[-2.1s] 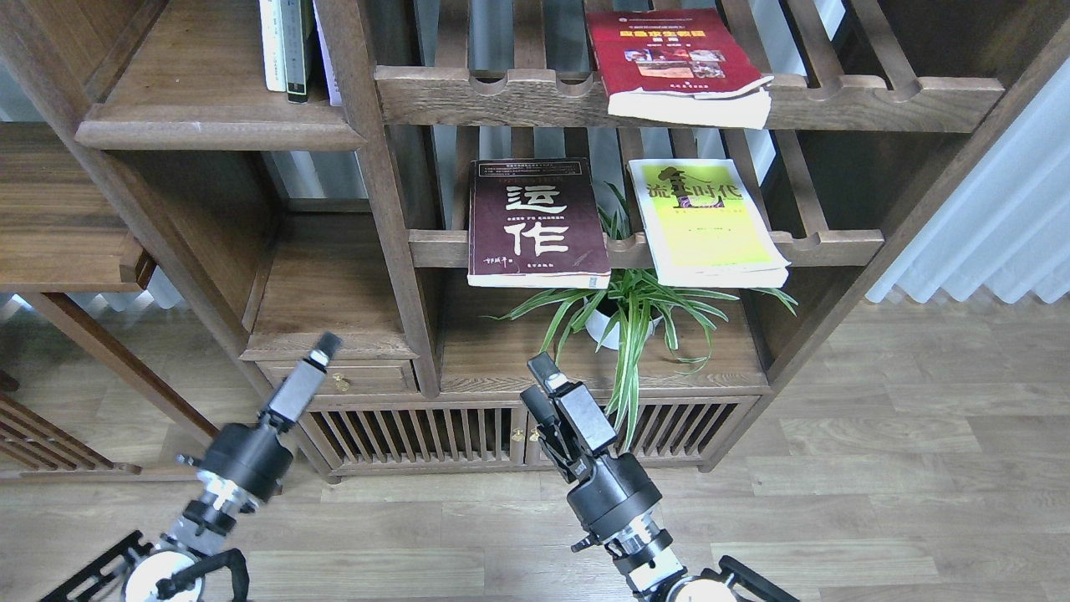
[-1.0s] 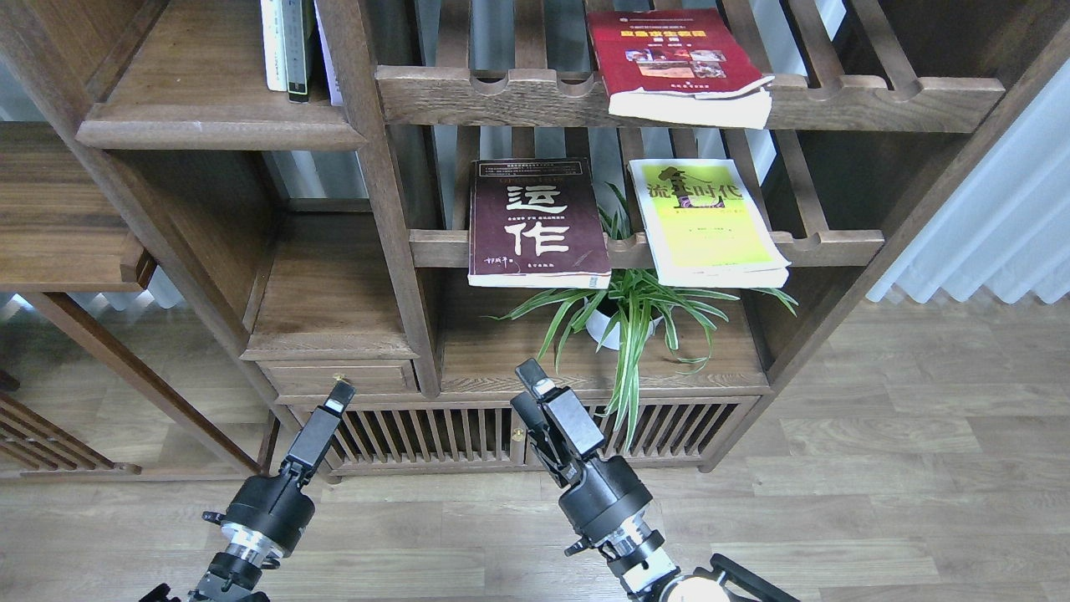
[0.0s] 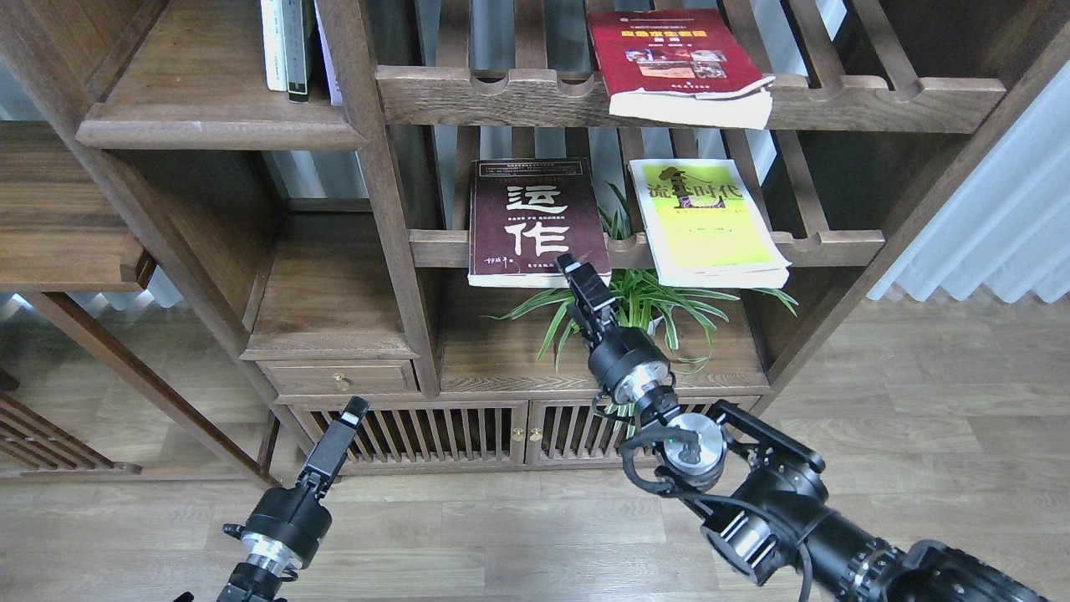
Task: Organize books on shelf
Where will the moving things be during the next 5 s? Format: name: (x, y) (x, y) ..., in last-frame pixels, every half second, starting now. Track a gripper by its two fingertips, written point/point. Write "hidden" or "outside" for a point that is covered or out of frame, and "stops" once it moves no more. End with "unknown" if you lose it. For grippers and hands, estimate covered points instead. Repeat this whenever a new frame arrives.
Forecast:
maroon book with white characters: (537, 221) (537, 221) (537, 221) (537, 221) (537, 220) (534, 218) (516, 212) (496, 201) (531, 231) (517, 306) (491, 370)
robot's left gripper: (329, 401)/(392, 436) (322, 409)/(385, 443) (325, 416)/(387, 450) (325, 418)/(387, 451) (322, 427)/(383, 460) (318, 428)/(380, 461) (316, 429)/(378, 462) (309, 430)/(372, 462) (302, 436)/(368, 467) (312, 406)/(383, 437) (300, 426)/(367, 459)
robot's right gripper: (604, 268)/(544, 299) (611, 268)/(553, 299) (605, 242)/(546, 273) (614, 262)/(560, 292) (600, 257)/(567, 275) (579, 243)/(576, 244) (561, 232)/(558, 234) (538, 228)/(535, 229) (592, 272)/(589, 274) (573, 336)/(570, 338) (546, 398)/(543, 400)

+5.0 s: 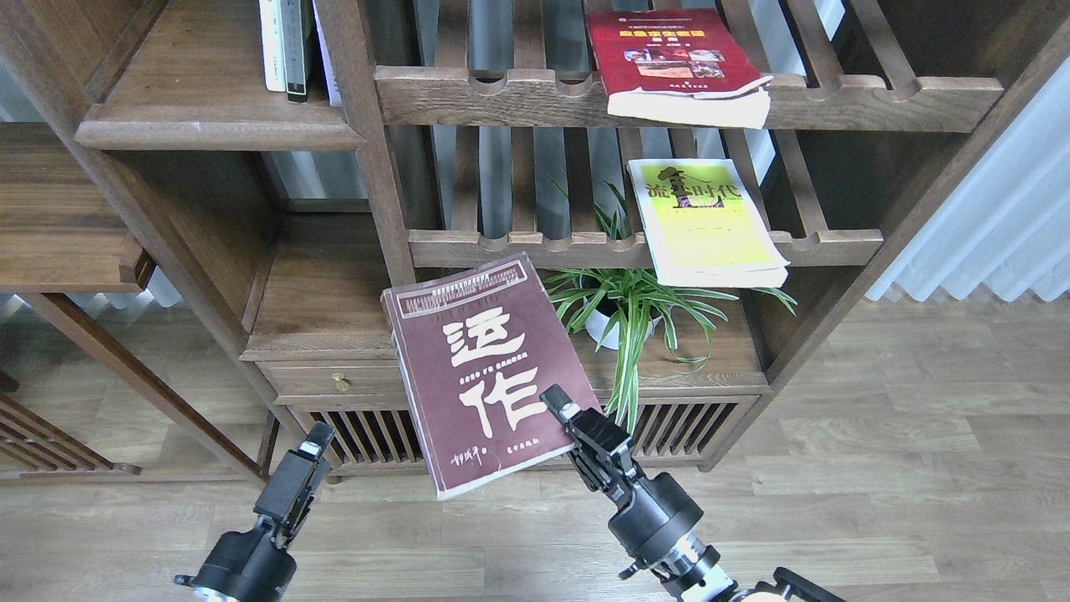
maroon book with white characters: (490, 373) (447, 450) (418, 480) (417, 488) (411, 497) (402, 500) (393, 497) (390, 490) (291, 398) (244, 274) (222, 154)
robot's left gripper: (299, 426)/(367, 459) (338, 449)/(399, 491) (366, 465)/(423, 510) (388, 469)/(410, 486) (384, 497)/(388, 501) (382, 498)/(387, 503) (368, 483)/(371, 485) (373, 474)/(373, 474) (262, 369)/(262, 369) (217, 238)/(217, 238) (200, 105)/(200, 105)
robot's right gripper: (544, 403)/(541, 406) (506, 457)/(502, 461) (474, 499)/(471, 503) (467, 509)/(463, 514) (475, 500)/(468, 507) (503, 478)/(464, 524) (569, 433)/(520, 477) stops

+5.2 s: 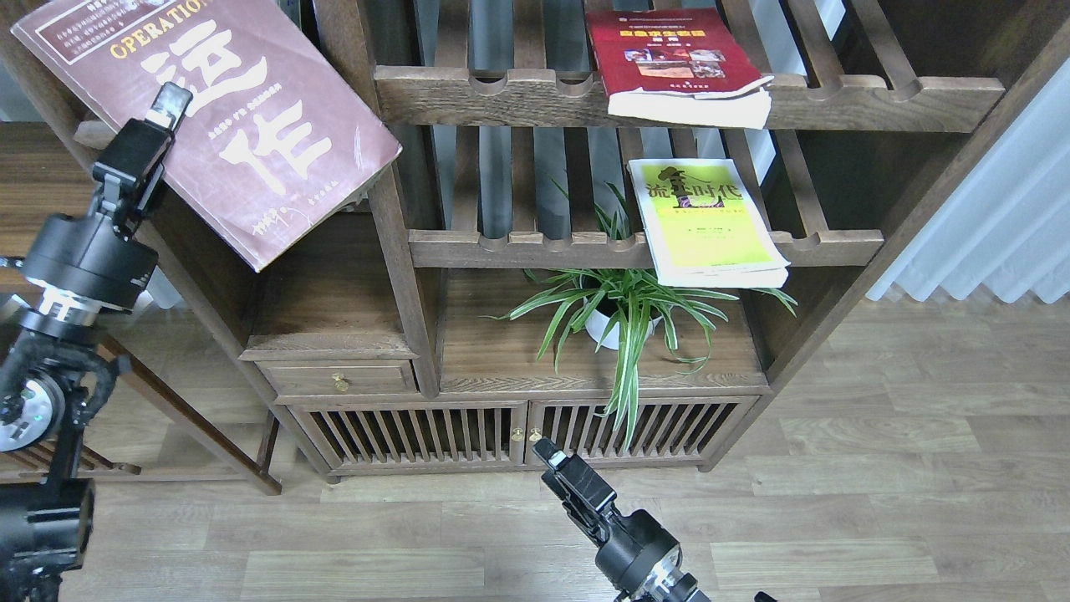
maroon book with white characters: (212, 100) (117, 47) (125, 24) (188, 15) (141, 6) (104, 1) (135, 0) (154, 0) (163, 2) (182, 3) (193, 6)
robot's left gripper: (185, 82)/(185, 82) outside outside outside outside outside outside outside outside outside outside
robot's right gripper: (569, 435)/(520, 479) (568, 436)/(519, 481) (567, 440)/(518, 486) (556, 448)/(507, 499) (561, 466)/(512, 518) (555, 443)/(505, 496) stops

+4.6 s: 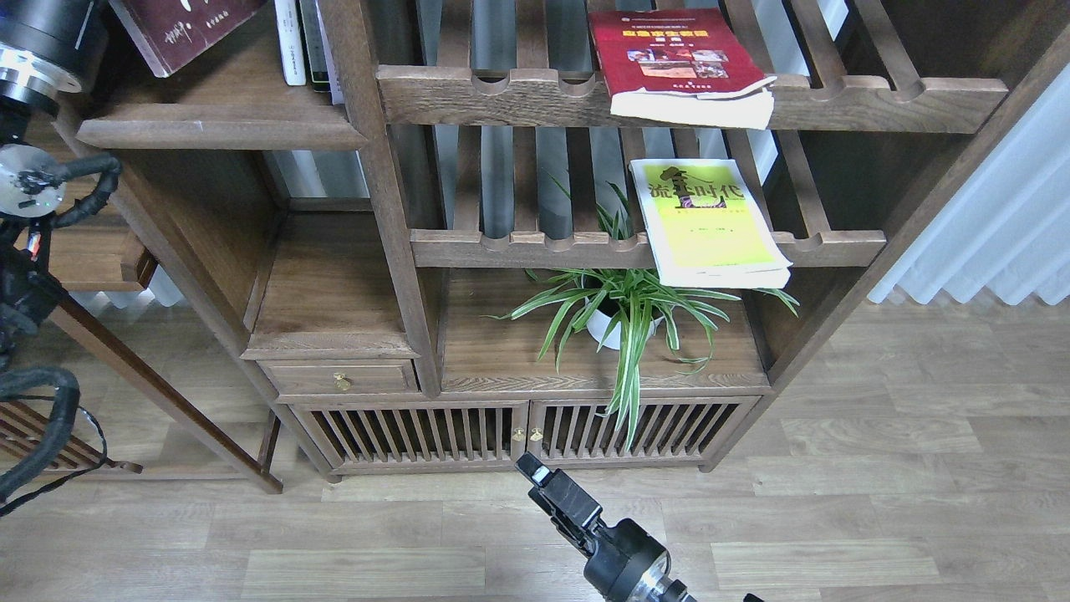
maroon book with white characters: (184, 3) (194, 6) (216, 13) (225, 17) stops
robot's right gripper: (555, 447)/(504, 499) (555, 448)/(505, 500) (557, 447)/(506, 499) (556, 451)/(505, 503) (561, 451)/(510, 502) (562, 447)/(511, 498) (571, 413)/(514, 459) (587, 369)/(525, 411) (652, 310)/(584, 341) (681, 256)/(609, 281) (700, 271)/(630, 290)

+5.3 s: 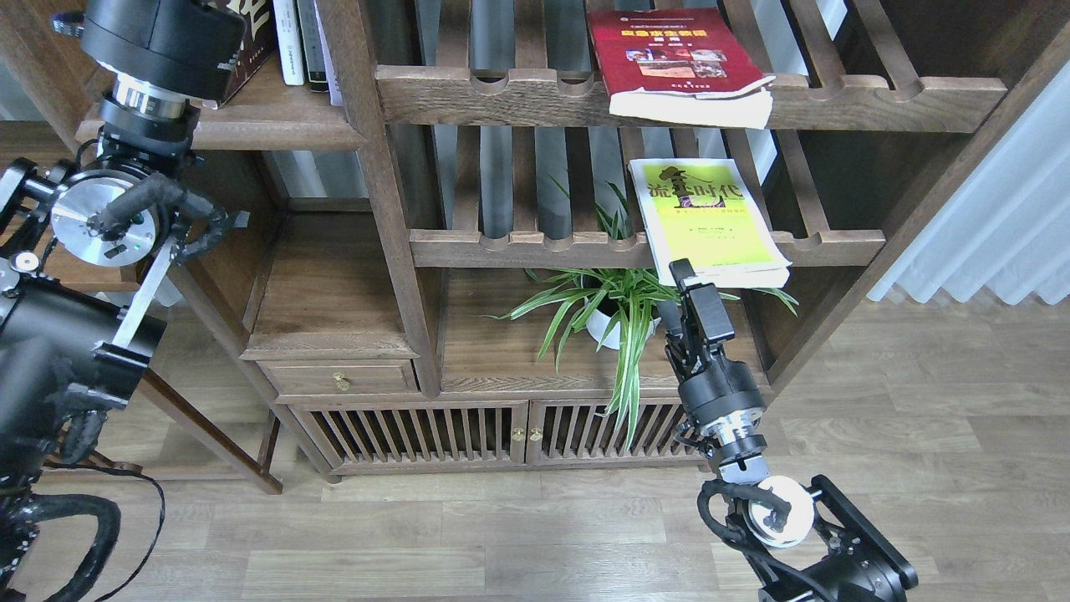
yellow-green book: (707, 221) (707, 221) (707, 221) (707, 221) (708, 219) (711, 211) (715, 205) (730, 197) (672, 225) (581, 271) (522, 301)
robot's left gripper: outside outside/(569, 31) (472, 1)/(544, 102) (477, 42)/(538, 137) (476, 67)/(536, 160) (470, 79)/(530, 169) (451, 153)/(509, 232) (421, 230)/(483, 297) (417, 254)/(478, 318) (421, 265)/(480, 329) (430, 283)/(487, 348)
robot's right gripper: (707, 272)/(638, 290) (721, 256)/(654, 271) (728, 254)/(663, 269) (727, 244)/(662, 258) (724, 251)/(674, 260) (727, 226)/(724, 226) (733, 222)/(729, 222) (753, 217)/(749, 216) (675, 247)/(671, 248) (605, 292)/(600, 293) (556, 316)/(551, 319)

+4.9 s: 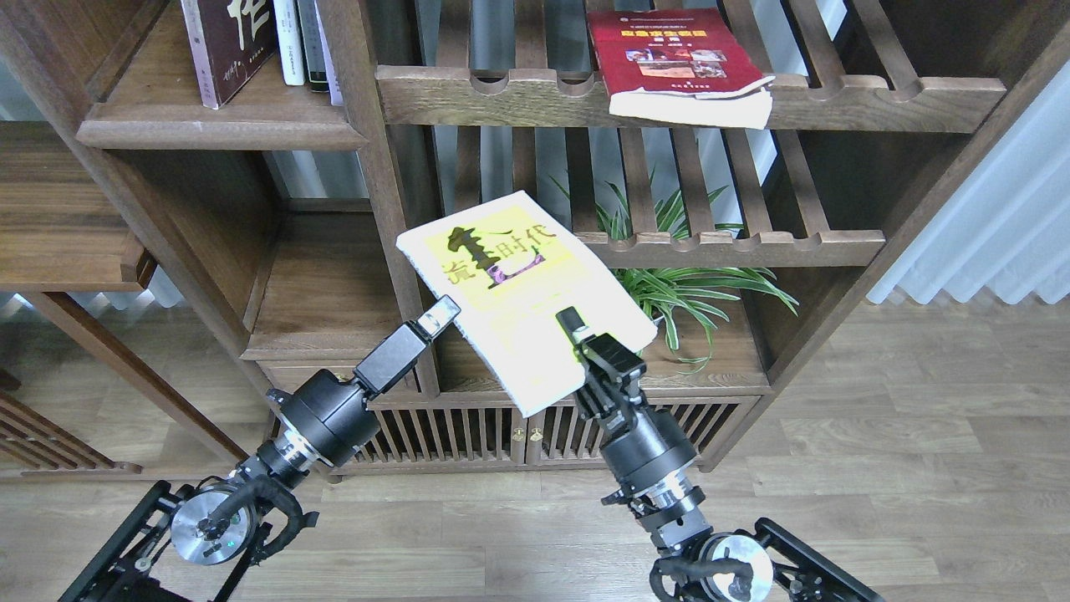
yellow-green book: (525, 299) (503, 309) (480, 313) (468, 320) (466, 324) (464, 318) (455, 321) (434, 295) (364, 156) (281, 47) (176, 5)
robot's left gripper: (428, 281)/(485, 345) (428, 283)/(485, 347) (430, 285)/(485, 348) (435, 283)/(484, 339) (461, 303)/(471, 313) (466, 316)/(470, 320) (459, 317)/(463, 322) (441, 286)/(444, 291) (373, 120)/(377, 126) (261, 11)/(267, 20) outside
robot's right gripper: (565, 311)/(560, 314) (543, 320)/(538, 323) (518, 320)/(513, 323) (504, 338)/(498, 342) (504, 343)/(496, 348) (508, 340)/(495, 349) (539, 323)/(480, 358) (575, 314)/(516, 347) (579, 326)/(521, 358) stops

